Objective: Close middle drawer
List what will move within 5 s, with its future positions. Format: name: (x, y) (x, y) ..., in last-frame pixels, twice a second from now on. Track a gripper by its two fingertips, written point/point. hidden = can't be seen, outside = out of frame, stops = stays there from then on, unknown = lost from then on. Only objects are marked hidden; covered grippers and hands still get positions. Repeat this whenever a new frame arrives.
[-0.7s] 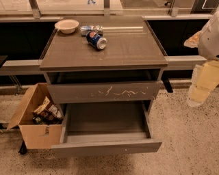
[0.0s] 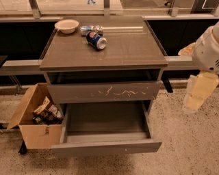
robot gripper: (179, 53)/(188, 112) (165, 72)/(176, 126) (150, 90)/(163, 141) (139, 106)/(154, 153) (136, 116)/(150, 163) (133, 130)/(144, 171) (131, 145)/(138, 167) (130, 157)/(133, 163) (129, 160)/(132, 164) (130, 159)/(132, 162) (131, 154)/(133, 159)

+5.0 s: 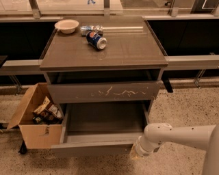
gray wooden drawer: (106, 129) (106, 127) (106, 125) (106, 125) (106, 124) (106, 122) (106, 120) (106, 120) (106, 119) (106, 117) (106, 116)
robot gripper: (131, 154)/(133, 159) (130, 153)/(132, 157) (130, 151)/(132, 156) (130, 151)/(132, 156) (129, 145)/(135, 164) (129, 139)/(137, 172) (128, 136)/(137, 167) (128, 135)/(134, 157) (128, 132)/(131, 142) (128, 129)/(129, 132) (128, 128)/(129, 132)

